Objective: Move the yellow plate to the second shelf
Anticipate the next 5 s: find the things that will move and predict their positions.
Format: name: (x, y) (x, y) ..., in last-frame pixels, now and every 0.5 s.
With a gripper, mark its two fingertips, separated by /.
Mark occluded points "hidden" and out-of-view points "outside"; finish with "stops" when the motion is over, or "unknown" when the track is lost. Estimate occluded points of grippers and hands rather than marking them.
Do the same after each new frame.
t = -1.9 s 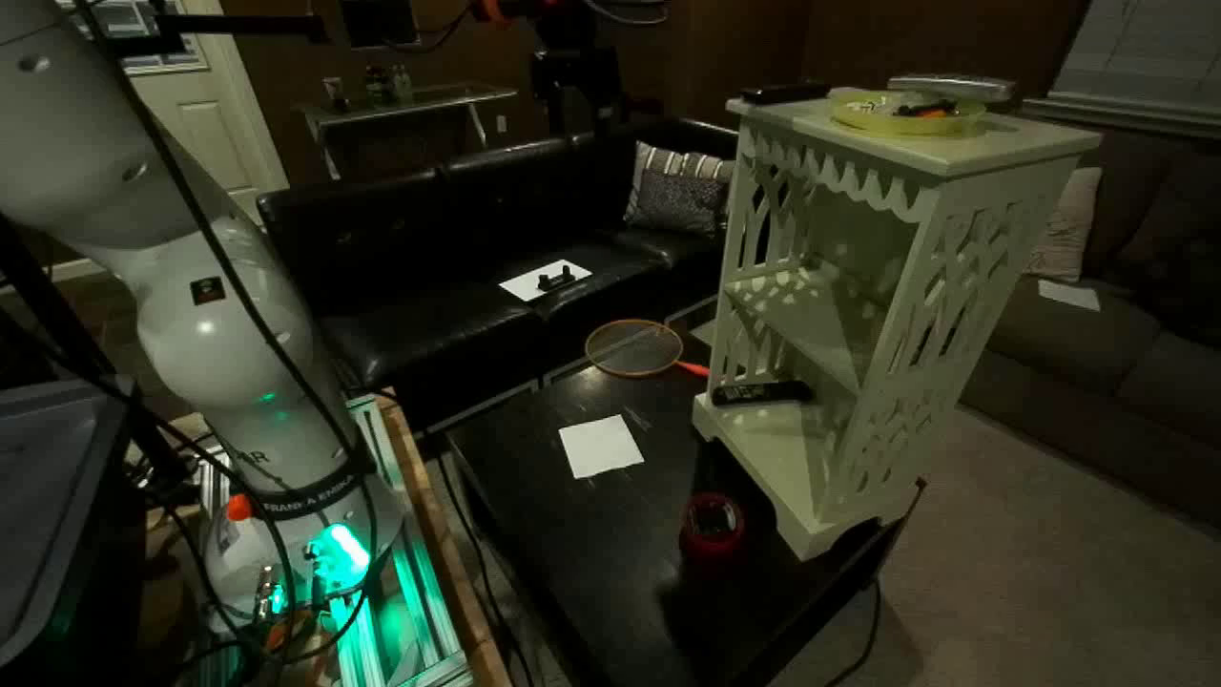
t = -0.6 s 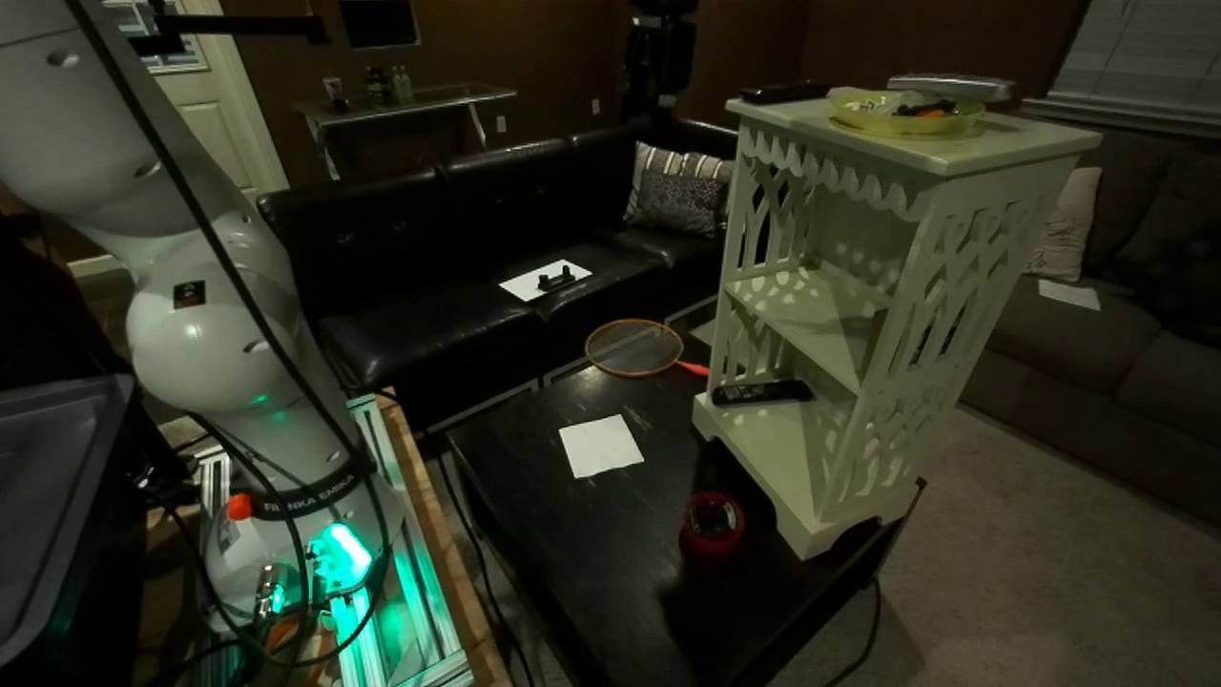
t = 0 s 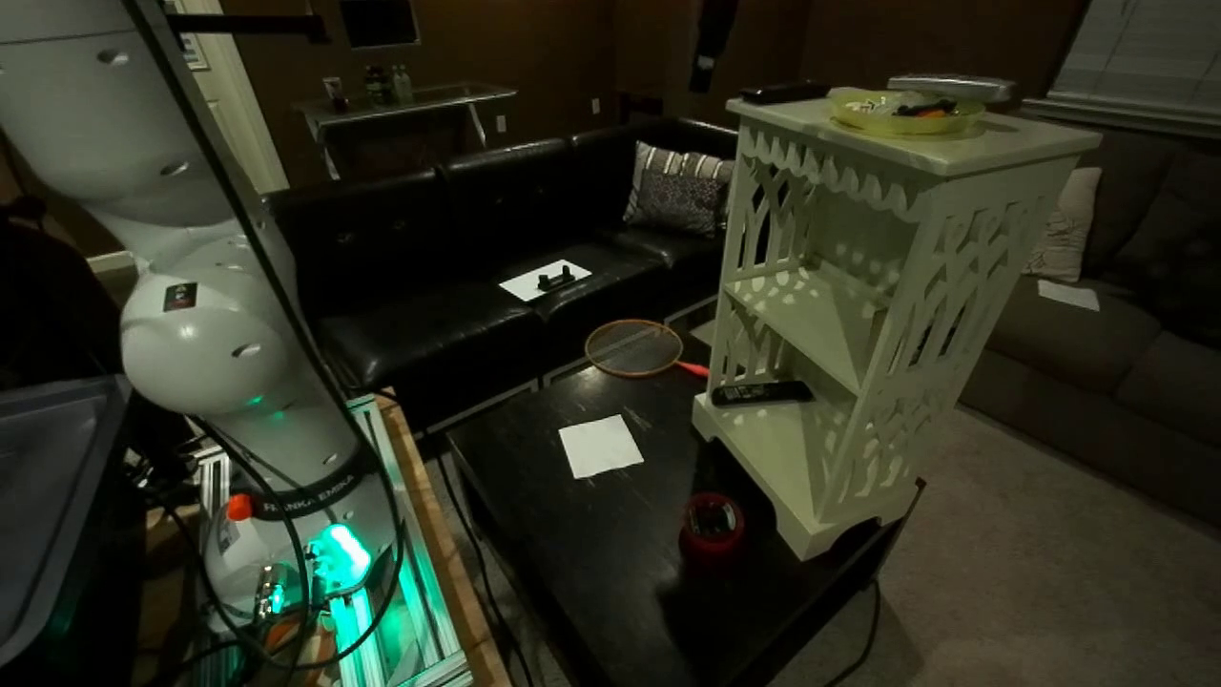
gripper: (701, 93)/(705, 73) (709, 95)/(716, 74) (771, 89)/(794, 57) (842, 96)/(872, 58) (889, 99)/(913, 63) (888, 104)/(897, 86) (894, 117)/(905, 95) (890, 127)/(898, 112) (889, 133)/(895, 121) stops

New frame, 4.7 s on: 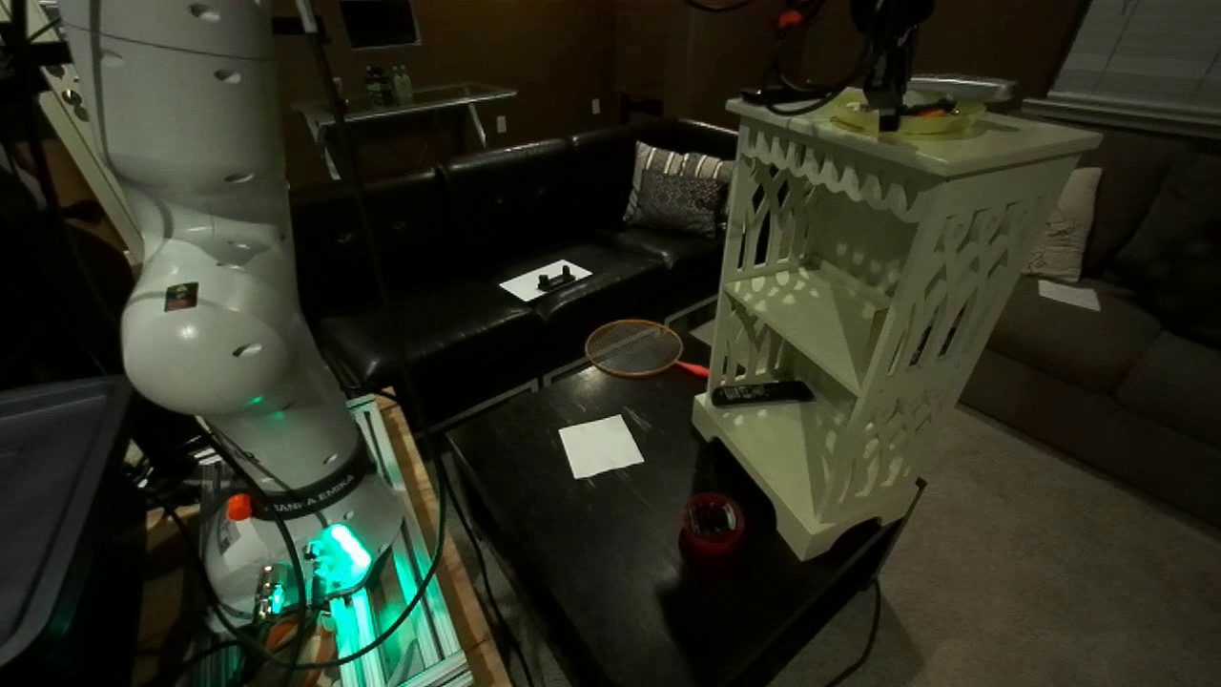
yellow plate: (906, 113) (909, 111) (911, 109) (913, 105) (908, 107) (883, 112) (873, 111) (852, 108) (827, 104) (791, 115) (750, 135)
silver remote control: (950, 88) (951, 85) (951, 81) (947, 74) (934, 76) (906, 85) (894, 83) (868, 79) (837, 74) (793, 85) (740, 105)
gripper: (891, 129)/(892, 127) (896, 129)/(897, 128) (905, 127)/(905, 126) (909, 127)/(909, 126) (910, 126)/(910, 125) (891, 131)/(891, 129) (887, 129)/(887, 127) (884, 119)/(884, 118) (873, 115)/(872, 113) (838, 131)/(837, 129) (813, 151)/(811, 149)

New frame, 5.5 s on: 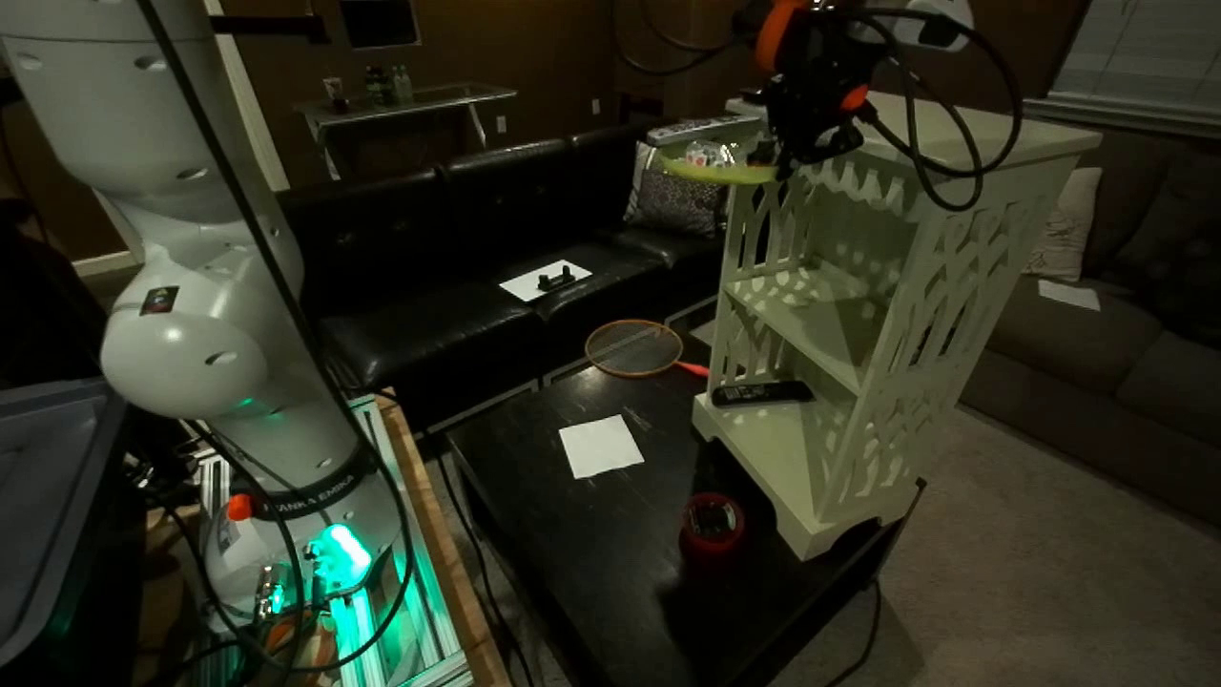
yellow plate: (723, 164) (707, 189) (698, 208) (713, 232) (727, 252) (740, 263) (756, 263) (774, 266) (786, 277) (795, 291) (799, 299)
silver remote control: (704, 132) (690, 157) (685, 168) (699, 190) (715, 212) (727, 223) hidden hidden hidden hidden hidden
gripper: (783, 179)/(781, 177) (765, 207)/(764, 206) (749, 232)/(748, 230) (755, 258)/(753, 256) (766, 281)/(765, 280) (771, 297)/(770, 295) (771, 294)/(770, 293) (786, 295)/(786, 294) (794, 310)/(794, 308) (800, 316)/(800, 314) (806, 319)/(807, 317)

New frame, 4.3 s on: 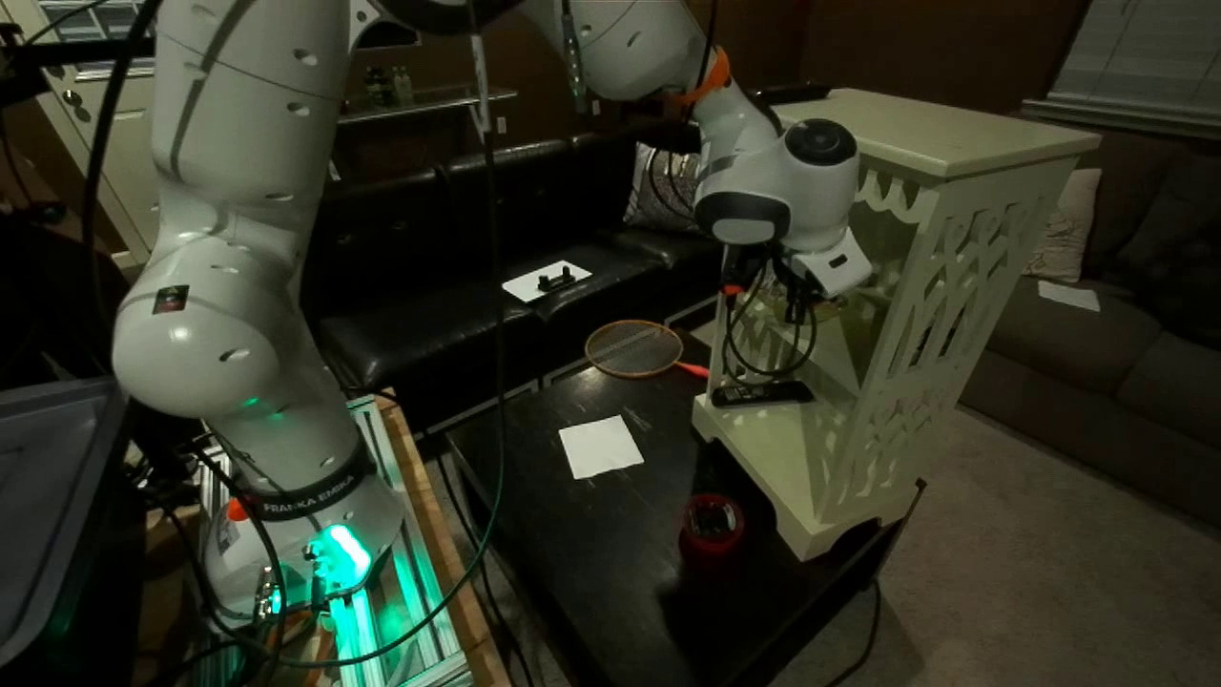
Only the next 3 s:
gripper: (797, 316)/(798, 314) (804, 317)/(804, 315) (811, 327)/(811, 326) (816, 334)/(818, 330) (829, 338)/(836, 310) (837, 330)/(834, 284) (800, 296)/(775, 251)

